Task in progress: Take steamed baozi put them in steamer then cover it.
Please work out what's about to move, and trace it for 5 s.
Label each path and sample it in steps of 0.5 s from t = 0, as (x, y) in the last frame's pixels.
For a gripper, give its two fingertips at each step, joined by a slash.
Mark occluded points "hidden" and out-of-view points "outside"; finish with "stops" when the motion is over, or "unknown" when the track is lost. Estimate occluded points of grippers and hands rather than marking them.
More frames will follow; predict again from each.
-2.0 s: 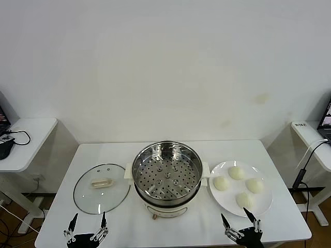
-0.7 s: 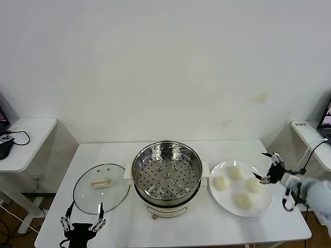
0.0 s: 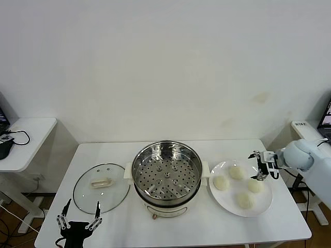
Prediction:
white baozi: (236, 173) (236, 173) (236, 173) (236, 172) (229, 157) (217, 132) (197, 136) (176, 148) (163, 155) stops
robot's left gripper: (71, 200)/(98, 202) (65, 200)/(93, 202) (64, 201)/(91, 202) (63, 201)/(91, 202) (65, 199)/(93, 201) (65, 195)/(93, 197) (62, 194)/(90, 196) (53, 194)/(82, 195) (50, 193)/(80, 194) (50, 192)/(80, 193) (51, 190)/(81, 192)
robot's right gripper: (250, 160)/(251, 178) (241, 164)/(245, 180) (237, 164)/(241, 180) (236, 167)/(240, 179) (238, 154)/(241, 167) (216, 123)/(220, 137) (171, 132)/(180, 145) (158, 147)/(170, 156) (157, 151)/(172, 158) (158, 144)/(175, 154) (194, 131)/(206, 149)

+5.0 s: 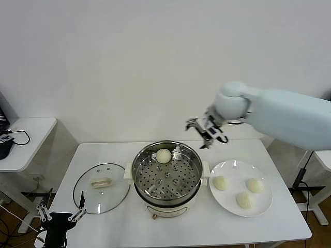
white baozi: (221, 183) (221, 183) (221, 183) (221, 183) (221, 183) (223, 180) (225, 164) (210, 149) (174, 154) (152, 162) (147, 167)
robot's left gripper: (51, 190)/(81, 192) (52, 190)/(82, 193) (50, 191)/(80, 193) (47, 192)/(77, 194) (45, 192)/(75, 194) (45, 192)/(76, 194) (48, 189)/(78, 192) (47, 186)/(77, 189) (41, 185)/(72, 187) (37, 185)/(69, 186) (36, 183)/(68, 185)
robot's right gripper: (194, 131)/(206, 149) (229, 149)/(236, 169) (234, 167)/(239, 185) (226, 173)/(231, 191) (220, 175)/(224, 192) (222, 177)/(225, 190) (228, 158)/(231, 172) (209, 131)/(211, 147) (170, 143)/(173, 159) (150, 156)/(152, 172) (146, 161)/(148, 177)

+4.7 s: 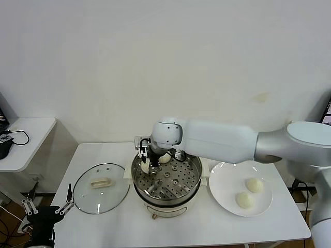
white baozi: (245, 200) (245, 200) (245, 200) (245, 200) (245, 200) (245, 200) (245, 200) (244, 199) (245, 186) (230, 153) (200, 157)
robot's left gripper: (37, 184)/(69, 185) (36, 184)/(68, 185) (39, 182)/(70, 184) (42, 183)/(73, 185) (46, 185)/(76, 187) (44, 186)/(74, 189) (42, 187)/(72, 189) (43, 187)/(72, 189) (43, 186)/(73, 188) (46, 183)/(76, 186) (44, 183)/(74, 186)
robot's right gripper: (148, 159)/(149, 174) (147, 159)/(150, 178) (169, 145)/(176, 165) (216, 147)/(224, 167) (245, 172)/(254, 192) (249, 187)/(257, 207) (245, 191)/(252, 210) (243, 192)/(248, 207) (244, 181)/(249, 196) (230, 144)/(234, 160) (187, 140)/(193, 156)

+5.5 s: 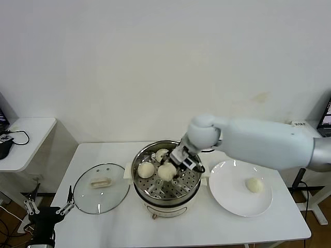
white baozi: (167, 172) (161, 182) (160, 186) stops
white baozi: (255, 185) (255, 185) (255, 185) (255, 185) (255, 185) (255, 185) (255, 185) (255, 185) (254, 184) (253, 180) (248, 172)
robot's left gripper: (39, 185)/(69, 187) (38, 185)/(69, 187) (38, 185)/(69, 186) (38, 184)/(69, 185) (42, 180)/(73, 183) (48, 179)/(78, 183) (50, 182)/(79, 185) (47, 182)/(76, 185) stops
robot's right gripper: (162, 166)/(173, 179) (153, 179)/(168, 188) (153, 183)/(171, 191) (161, 162)/(179, 174) (200, 139)/(211, 158) (246, 156)/(252, 176) (262, 174)/(267, 193) (257, 175)/(262, 193) (252, 176)/(256, 192) (253, 177)/(256, 190) (253, 161)/(255, 174)

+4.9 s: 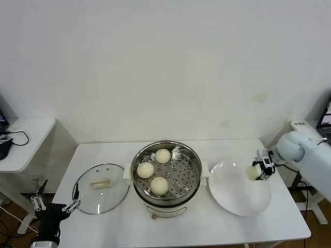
white baozi: (253, 173) (225, 168) (197, 163) (180, 164) (179, 169) stops
robot's left gripper: (46, 181)/(76, 184) (47, 179)/(77, 182) (44, 178)/(75, 181) (41, 178)/(72, 180) (40, 178)/(71, 181) (40, 178)/(71, 180) (44, 177)/(74, 179) (50, 177)/(78, 180) (51, 174)/(77, 180) (72, 177)/(83, 189) (90, 180)/(94, 193)
robot's right gripper: (254, 166)/(257, 179) (229, 135)/(232, 150) (191, 141)/(194, 156) (179, 159)/(182, 174) (181, 163)/(183, 177) (179, 151)/(182, 170) (180, 133)/(176, 153) (196, 108)/(180, 124) (261, 134)/(238, 138) (296, 173)/(270, 170) (307, 187)/(280, 183)

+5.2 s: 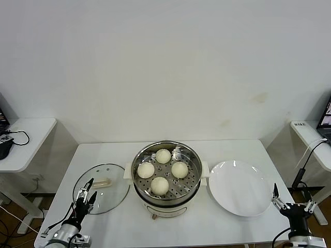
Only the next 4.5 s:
glass lid with cream handle: (101, 189) (101, 189) (101, 189) (101, 188) (101, 188) (101, 187) (99, 186) (91, 185) (81, 177) (73, 171)
robot's left gripper: (92, 180)/(96, 193) (94, 172)/(98, 184) (95, 169)/(99, 182) (96, 168)/(100, 181) (97, 166)/(101, 178) (98, 166)/(101, 176) (100, 172)/(100, 173) (91, 168)/(92, 170) (71, 164)/(71, 165) (76, 148)/(77, 150)
robot's right gripper: (306, 189)/(279, 185) (305, 194)/(278, 190) (305, 195)/(277, 191) (303, 195)/(276, 192) (299, 196)/(272, 193) (296, 197)/(270, 195) (295, 198)/(269, 195) (293, 196)/(267, 194) (287, 193)/(261, 192) (280, 191)/(255, 191)

